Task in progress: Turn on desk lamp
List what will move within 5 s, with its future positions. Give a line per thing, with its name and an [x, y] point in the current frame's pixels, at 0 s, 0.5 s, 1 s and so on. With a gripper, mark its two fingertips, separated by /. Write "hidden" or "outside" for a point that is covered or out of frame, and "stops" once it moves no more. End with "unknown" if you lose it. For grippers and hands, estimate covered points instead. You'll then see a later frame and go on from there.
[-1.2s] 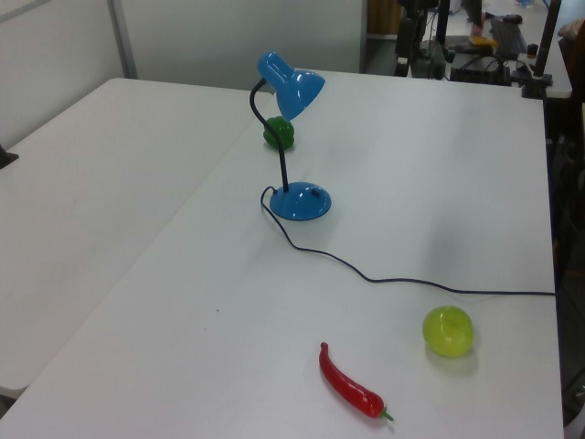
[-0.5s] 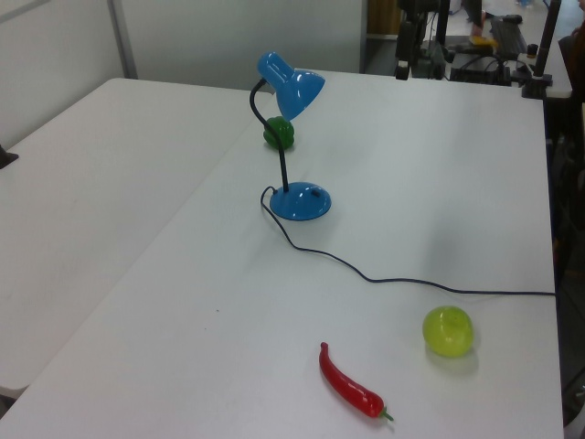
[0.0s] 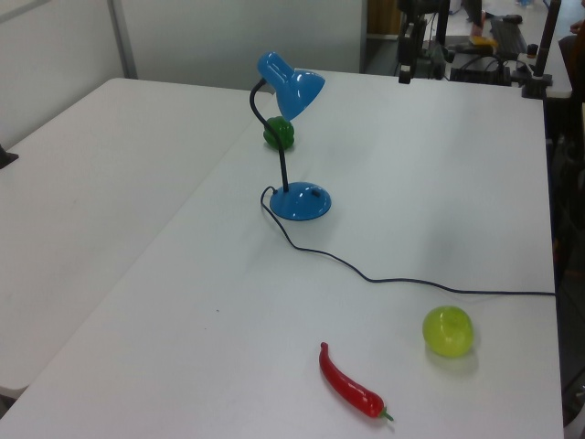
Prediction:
gripper: [408, 77]/[404, 82] [407, 83]/[407, 83] [410, 97]/[410, 97] [381, 129]/[380, 129] [352, 152]/[352, 152] [331, 170]/[331, 171] [320, 183]/[320, 183] [321, 187]/[321, 187] [320, 189]/[320, 189] [315, 188]/[315, 188] [315, 188]/[315, 188]

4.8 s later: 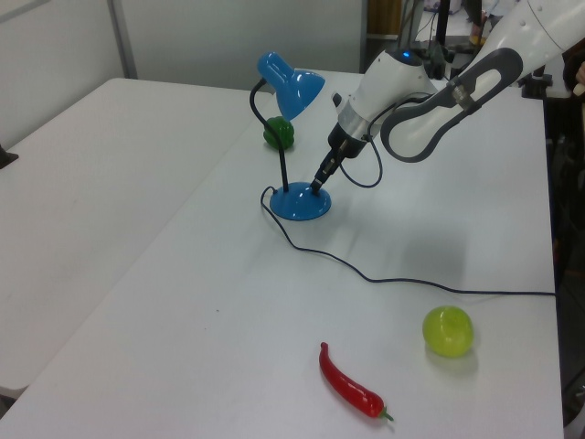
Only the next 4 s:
gripper: [315, 188]/[315, 188] [315, 189]/[315, 189] [312, 188]/[312, 188] [312, 189]/[312, 189] [312, 187]/[312, 188] [339, 189]/[339, 189] [383, 182]/[379, 189] [419, 119]/[410, 136] [423, 69]/[412, 83]

